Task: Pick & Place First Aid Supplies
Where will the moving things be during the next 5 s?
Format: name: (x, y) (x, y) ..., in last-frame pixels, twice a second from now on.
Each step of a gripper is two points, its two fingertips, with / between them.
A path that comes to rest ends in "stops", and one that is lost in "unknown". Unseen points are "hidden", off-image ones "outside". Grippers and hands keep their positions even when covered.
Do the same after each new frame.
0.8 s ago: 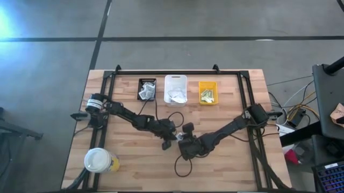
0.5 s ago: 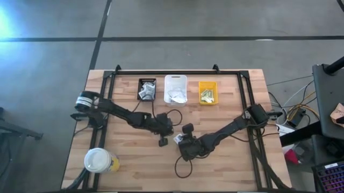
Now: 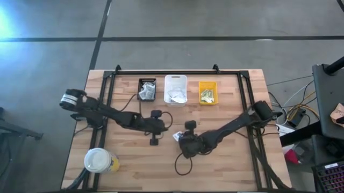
small white packet: (178, 137) (176, 135) (172, 128) (170, 127) (169, 127) (157, 108) (146, 89) stops
robot's left gripper: (168, 129)/(168, 129) (167, 130)/(167, 130) (169, 126)/(169, 131) (169, 125)/(169, 129) (169, 126)/(169, 126) (159, 106)/(159, 106) (146, 86)/(146, 86) (146, 90)/(146, 90) (145, 84)/(148, 86) (148, 94)/(149, 96) (142, 116)/(142, 116)
robot's right gripper: (182, 135)/(182, 135) (181, 134)/(181, 134) (176, 129)/(176, 129) (174, 128)/(174, 128) (173, 128)/(173, 128) (179, 129)/(180, 124) (180, 129)/(181, 125) (180, 129)/(181, 126) (182, 129)/(183, 127) (187, 120)/(187, 119) (199, 108)/(199, 106)

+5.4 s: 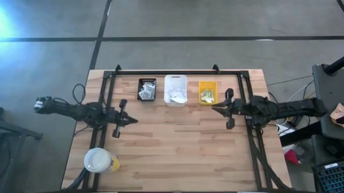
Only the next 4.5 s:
robot's right gripper: (211, 108)/(211, 106) (220, 104)/(220, 102) (219, 106)/(219, 105) (218, 109)/(218, 108) stops

